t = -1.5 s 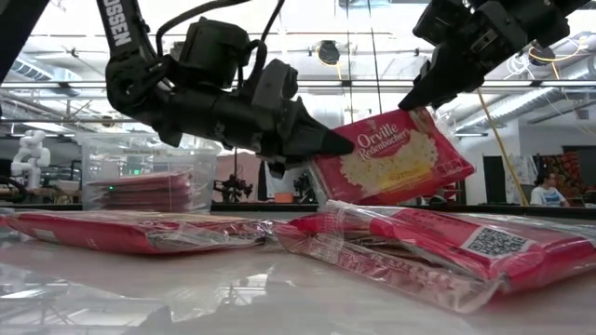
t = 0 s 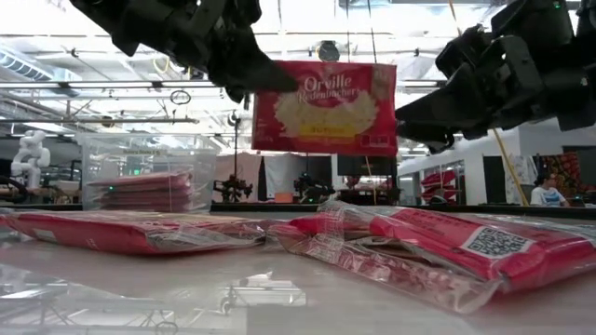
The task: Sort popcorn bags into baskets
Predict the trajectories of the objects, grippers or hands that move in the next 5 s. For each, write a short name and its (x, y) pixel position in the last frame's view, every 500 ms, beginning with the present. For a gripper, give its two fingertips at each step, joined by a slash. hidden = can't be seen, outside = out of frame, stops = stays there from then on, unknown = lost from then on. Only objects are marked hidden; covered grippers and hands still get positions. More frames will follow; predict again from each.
red popcorn bag: (325, 108) (324, 113) (324, 117) (323, 122) (324, 127) (325, 131) (259, 97) (200, 79) (158, 95) (145, 125) (147, 167)
robot's left gripper: (296, 88)/(296, 87) (302, 63)/(302, 61) (278, 62)/(275, 51) (307, 71)/(306, 56) (321, 109)/(323, 100) (320, 102)/(321, 99) (254, 77)/(253, 75) (197, 49)/(197, 49) (162, 77)/(162, 78) (150, 111)/(149, 111) (147, 124)/(146, 124)
robot's right gripper: (394, 117)/(385, 130) (337, 114)/(335, 122) (335, 141)/(335, 144) (338, 153)/(338, 155) (341, 163)/(341, 164) (338, 153)/(338, 155) (336, 148)/(336, 153) (336, 150)/(335, 152) (336, 155)/(336, 158) (338, 161)/(338, 164) (340, 166)/(340, 169)

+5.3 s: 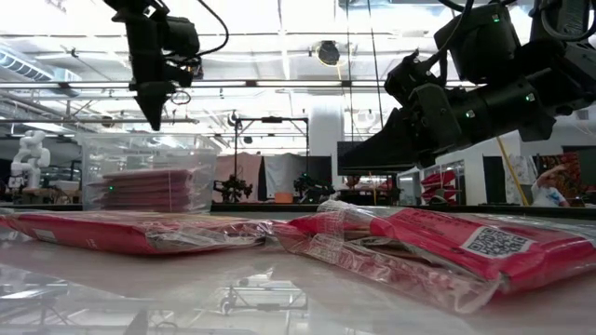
red popcorn bag: (445, 249) (445, 249) (445, 249) (445, 249) (445, 249) (443, 252) (432, 248) (425, 239) (432, 236) (440, 233) (441, 233)
robot's left gripper: (157, 130)/(158, 131) (207, 112)/(208, 112) (229, 100)/(228, 99) (249, 108)/(248, 106) (236, 90)/(233, 86) (238, 89)/(236, 85) (239, 87)/(236, 84) (245, 71)/(242, 67) (244, 23)/(239, 17) (277, 107)/(269, 94) (276, 109)/(266, 94)
robot's right gripper: (340, 166)/(340, 169) (340, 167)/(341, 171) (349, 170)/(347, 177) (398, 156)/(390, 166) (572, 107)/(517, 137) outside/(533, 187) (587, 273)/(513, 247) (482, 166)/(482, 166) (389, 77)/(389, 77) (381, 94)/(381, 94) (428, 157)/(414, 165)

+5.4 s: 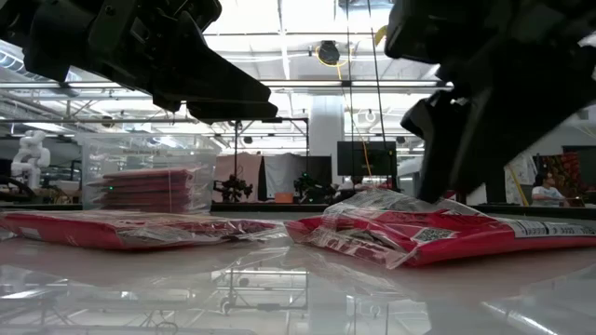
red popcorn bag: (441, 233) (441, 233) (443, 233) (449, 234) (448, 207) (427, 156) (387, 134) (368, 148) (365, 153) (381, 138) (391, 107)
robot's left gripper: (276, 110)/(266, 94) (276, 110)/(265, 95) (296, 157)/(276, 151) (321, 242)/(310, 256) (331, 219)/(331, 219) (336, 107)/(336, 107) (324, 87)/(324, 86) (323, 94)/(323, 94) (326, 87)/(328, 84) (327, 69)/(334, 57) (306, 83)/(310, 77)
robot's right gripper: (462, 188)/(432, 198) (392, 131)/(378, 143) (426, 163)/(413, 172) (457, 155)/(441, 164) (436, 142)/(424, 149) (395, 64)/(393, 69) (403, 20)/(399, 30) (382, 111)/(388, 99) (378, 126)/(378, 125) (401, 88)/(401, 88) (414, 57)/(413, 58)

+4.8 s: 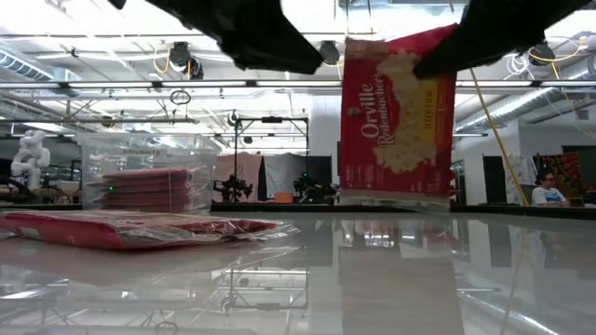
red popcorn bag: (398, 121) (382, 87) (359, 88) (360, 90) (359, 69) (332, 84) (289, 105) (266, 124) (257, 147) (260, 160) (258, 176)
robot's left gripper: (316, 66)/(322, 58) (302, 83)/(305, 73) (310, 109)/(311, 98) (291, 117)/(290, 108) (316, 108)/(319, 91) (312, 105)/(312, 103) (234, 112)/(233, 112) (216, 151)/(215, 151) (209, 156)/(208, 156) (215, 152)/(214, 152) (220, 149)/(218, 149)
robot's right gripper: (415, 71)/(415, 72) (419, 47)/(419, 48) (383, 39)/(382, 41) (385, 47)/(385, 49) (387, 18)/(386, 20) (389, 31)/(388, 34) (376, 24)/(378, 38) (280, 62)/(287, 72) (278, 74)/(284, 80) (284, 117)/(291, 123) (299, 138)/(299, 138)

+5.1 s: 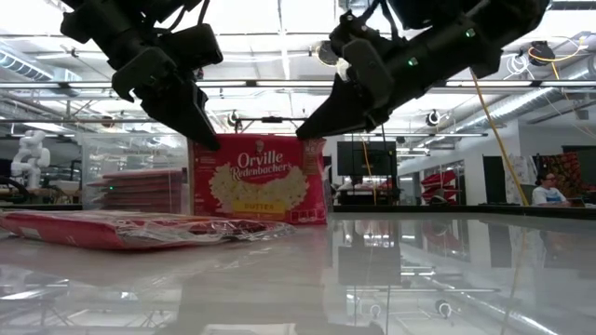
red popcorn bag: (258, 179) (259, 181) (254, 179) (214, 115) (173, 77) (157, 96) (148, 127) (145, 169) stops
robot's left gripper: (220, 149)/(217, 149) (220, 151)/(217, 150) (227, 155)/(226, 155) (187, 92)/(186, 92) (155, 40)/(155, 40) (142, 71)/(141, 71) (143, 100)/(142, 100) (142, 109)/(143, 109) (161, 109)/(162, 107) (166, 88)/(164, 83) (106, 79)/(91, 73)
robot's right gripper: (301, 141)/(301, 141) (300, 138)/(300, 138) (300, 130)/(300, 130) (326, 66)/(328, 70) (367, 49)/(364, 58) (381, 30)/(375, 41) (383, 39)/(377, 49) (383, 41)/(377, 51) (383, 43)/(378, 53) (374, 50)/(370, 60) (369, 55)/(366, 64)

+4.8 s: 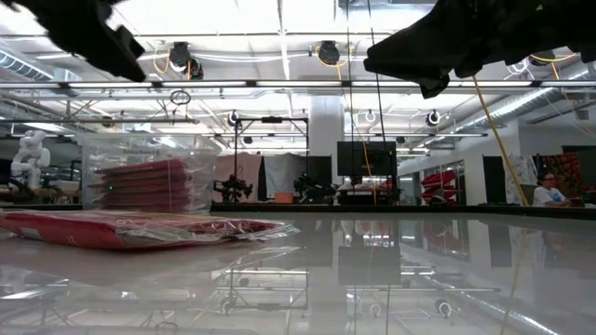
red popcorn bag: (140, 230) (140, 230) (142, 233) (175, 227) (239, 191) (253, 167) (266, 142) (273, 140) (285, 145) (303, 104) (329, 33)
robot's left gripper: (145, 80)/(137, 75) (52, 135)/(12, 124) (35, 235)/outside (66, 234)/(54, 238) (180, 163)/(179, 163) (256, 85)/(255, 85) (272, 73)/(272, 73) (277, 68)/(277, 69) (267, 80)/(266, 85) (219, 116)/(219, 121) (216, 132)/(216, 138)
robot's right gripper: (369, 55)/(366, 64) (369, 55)/(366, 64) (369, 55)/(366, 64) (367, 50)/(365, 60) (351, 58)/(351, 72) (323, 31)/(325, 57) (313, 83)/(316, 104) (296, 109)/(299, 121) (304, 124)/(305, 126) (324, 78)/(324, 79) (356, 5)/(356, 7)

